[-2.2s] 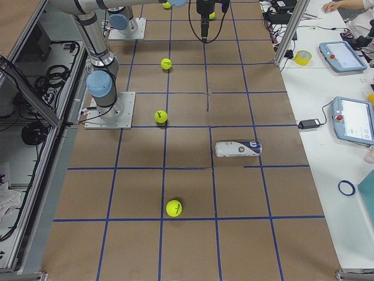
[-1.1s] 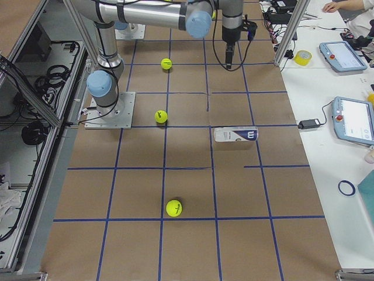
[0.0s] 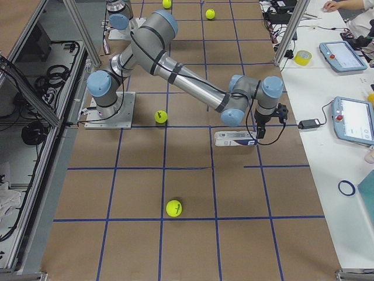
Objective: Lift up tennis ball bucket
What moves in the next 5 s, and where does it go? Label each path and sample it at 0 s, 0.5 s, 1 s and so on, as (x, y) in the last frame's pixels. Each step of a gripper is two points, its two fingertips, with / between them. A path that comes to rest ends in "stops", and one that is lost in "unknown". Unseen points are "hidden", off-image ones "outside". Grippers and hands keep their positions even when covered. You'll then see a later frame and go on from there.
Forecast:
white tennis ball can: (237, 139) (237, 139) (237, 140) (237, 140) (237, 137) (237, 103) (235, 78) (231, 68) (226, 59) (223, 52) (224, 53)
robot's right gripper: (256, 127)/(257, 142) (253, 132)/(255, 147) (253, 132)/(257, 146) (253, 132)/(258, 145) (258, 127)/(262, 139) (261, 94)/(266, 105) (245, 61)/(254, 68) (232, 43)/(243, 44) (219, 40)/(230, 38) (219, 43)/(229, 39) (218, 43)/(230, 39)

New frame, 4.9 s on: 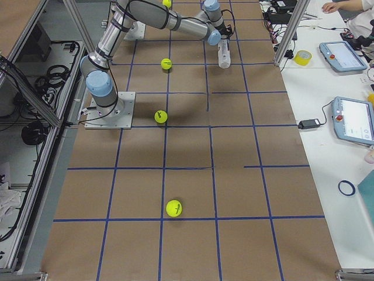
white tennis ball can: (224, 53) (225, 54) (226, 54) (226, 54) (226, 54) (226, 54) (226, 54) (227, 51) (230, 40) (234, 30) (233, 28)
robot's left gripper: outside outside outside (214, 3)/(218, 4) (221, 19)/(225, 19) (224, 35)/(228, 35) (224, 41)/(227, 41) (224, 44)/(226, 44) (231, 36)/(233, 36) (237, 18)/(238, 18) (235, 19)/(235, 19)
robot's right gripper: (218, 43)/(229, 40) (229, 42)/(243, 40) (241, 44)/(256, 49) (231, 32)/(244, 41) (221, 29)/(228, 39) (209, 25)/(211, 37) (205, 25)/(205, 37) (206, 26)/(205, 38) (205, 31)/(204, 43) (210, 31)/(209, 42) (210, 31)/(210, 42)

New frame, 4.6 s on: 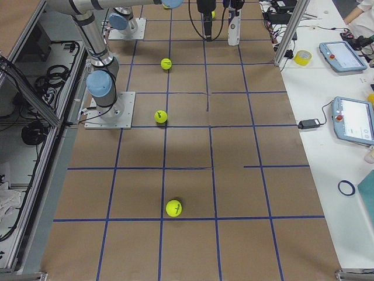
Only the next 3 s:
white tennis ball can: (234, 28) (233, 28) (230, 31) (228, 34) stops
robot's left gripper: (237, 17)/(237, 17) (235, 21)/(235, 21) (232, 25)/(232, 25) (228, 27)/(228, 28) (228, 17)/(228, 23) outside/(224, 0) outside
robot's right gripper: (210, 30)/(210, 41) (210, 32)/(210, 44) (208, 37)/(208, 48) (207, 39)/(206, 51) (208, 36)/(208, 48) (209, 31)/(209, 43) (208, 32)/(208, 43)

